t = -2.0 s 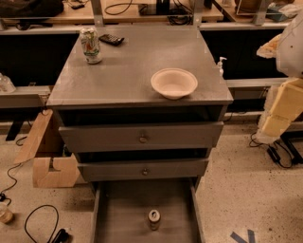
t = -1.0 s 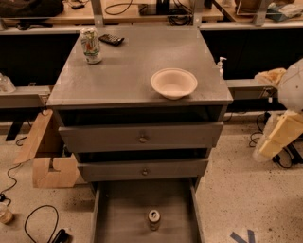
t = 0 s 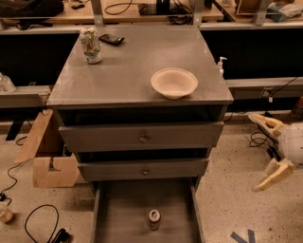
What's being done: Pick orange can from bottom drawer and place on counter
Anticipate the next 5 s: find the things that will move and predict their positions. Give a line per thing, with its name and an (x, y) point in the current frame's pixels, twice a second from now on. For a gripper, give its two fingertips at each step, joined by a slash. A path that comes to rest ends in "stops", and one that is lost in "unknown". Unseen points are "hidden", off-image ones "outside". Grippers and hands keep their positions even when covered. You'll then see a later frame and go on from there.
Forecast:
robot gripper: (249, 116)/(254, 189) (250, 122)/(256, 195) (243, 132)/(249, 200) (229, 152)/(228, 212) (215, 167)/(210, 220) (209, 173)/(204, 223) (193, 176)/(189, 224) (177, 181)/(174, 227) (165, 188)/(163, 233) (157, 193)/(158, 236) (154, 198)/(155, 236)

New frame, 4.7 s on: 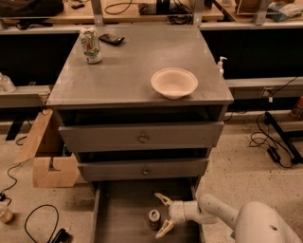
orange can: (154, 220) (154, 220) (155, 220) (156, 220) (166, 215) (181, 202) (197, 177) (206, 160) (216, 146) (230, 126) (233, 91)
robot gripper: (155, 194)/(157, 237) (153, 199)/(154, 235) (152, 204)/(152, 232) (151, 208)/(151, 228) (160, 202)/(161, 220) (176, 186)/(176, 205) (193, 159)/(193, 176) (202, 143)/(202, 160) (212, 128)/(211, 145) (227, 106)/(226, 123) (231, 70)/(228, 84)

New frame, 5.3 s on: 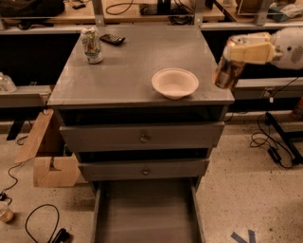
orange can: (231, 63) (222, 49) (213, 35) (203, 25) (187, 27) (172, 31) (164, 36) (161, 39) (160, 40) stops
robot gripper: (229, 42)/(225, 53) (219, 29)/(215, 38) (209, 16)/(205, 24) (198, 7)/(195, 13) (180, 11)/(177, 16) (164, 17)/(161, 22) (156, 22)/(154, 27) (154, 25)/(151, 29) (152, 26)/(150, 31) (151, 26)/(147, 32) (148, 24)/(141, 36)

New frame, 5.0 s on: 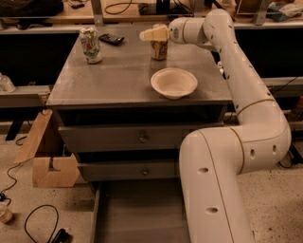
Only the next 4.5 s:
robot gripper: (148, 24)/(141, 36) (155, 17)/(148, 29) (166, 3)/(161, 12) outside outside outside outside outside outside outside

